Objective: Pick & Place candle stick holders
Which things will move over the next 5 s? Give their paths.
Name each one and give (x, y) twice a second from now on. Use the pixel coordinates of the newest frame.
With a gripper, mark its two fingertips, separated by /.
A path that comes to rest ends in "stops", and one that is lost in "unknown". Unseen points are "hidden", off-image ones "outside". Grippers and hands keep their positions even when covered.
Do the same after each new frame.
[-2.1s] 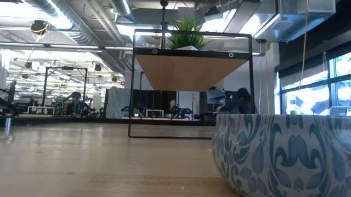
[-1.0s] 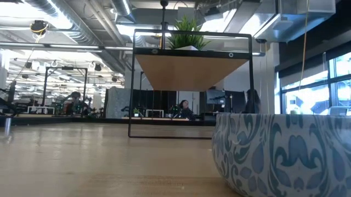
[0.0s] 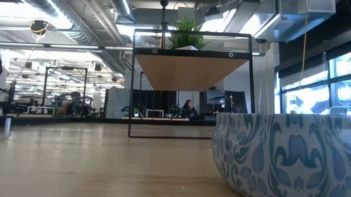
black candlestick holder: hidden hidden hidden hidden hidden (159, 16) (160, 28) (156, 34) (159, 34) stops
robot's left gripper: outside outside outside outside outside outside outside (168, 4)/(168, 3) (171, 1)/(171, 1) (173, 8)/(173, 7) (171, 12)/(171, 11)

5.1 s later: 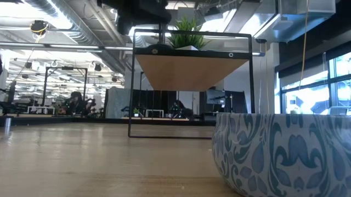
blue patterned ceramic candle holder: (286, 156) (286, 156) (286, 156) (286, 156) (286, 156) (286, 156) (286, 156) (286, 156) (286, 156) (292, 149) (301, 138)
robot's left gripper: (169, 19)/(170, 17) (170, 14)/(172, 8) (163, 9)/outside (123, 16)/(122, 4) outside outside outside outside stops
robot's right gripper: outside outside outside outside outside outside outside outside/(277, 15) (310, 4)/(292, 84) (230, 59)/(264, 101) (225, 71)/(264, 108)

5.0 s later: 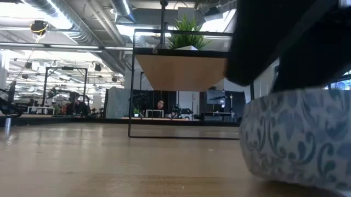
blue patterned ceramic candle holder: (301, 138) (299, 138) (298, 155) (298, 155) (298, 155) (298, 155) (298, 155) (297, 155) (297, 155) (298, 155) (303, 155)
robot's right gripper: (225, 71)/(264, 108) (246, 75)/(285, 114) (236, 6)/(272, 64) (277, 14)/(324, 75) (248, 19)/(307, 77) (249, 39)/(320, 96) (235, 53)/(312, 104) (238, 84)/(321, 126) (241, 114)/(326, 144) (250, 144)/(329, 159) (262, 150)/(322, 159)

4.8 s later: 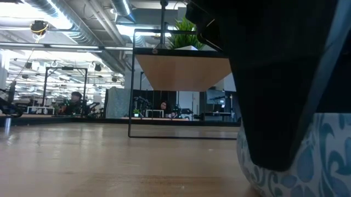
blue patterned ceramic candle holder: (299, 155) (309, 155) (321, 155) (321, 155) (321, 155) (321, 155) (321, 155) (321, 155) (321, 155) (323, 155) (329, 155)
robot's right gripper: (252, 148)/(323, 160) (315, 151)/outside (305, 65)/(321, 91) outside/(279, 36) outside/(261, 22) outside/(247, 36) outside/(265, 95) outside/(273, 114) outside/(280, 136) outside/(289, 139) outside/(335, 160)

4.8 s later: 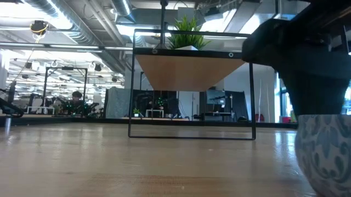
blue patterned ceramic candle holder: (327, 155) (332, 155) (314, 144) (315, 155) stops
robot's left gripper: outside outside outside outside outside outside outside outside outside (233, 63)/(234, 63) (271, 58)/(278, 52)
robot's right gripper: outside/(312, 149) outside/(328, 156) outside/(293, 120) (349, 107)/(289, 115) outside/(219, 24) outside outside outside outside outside outside

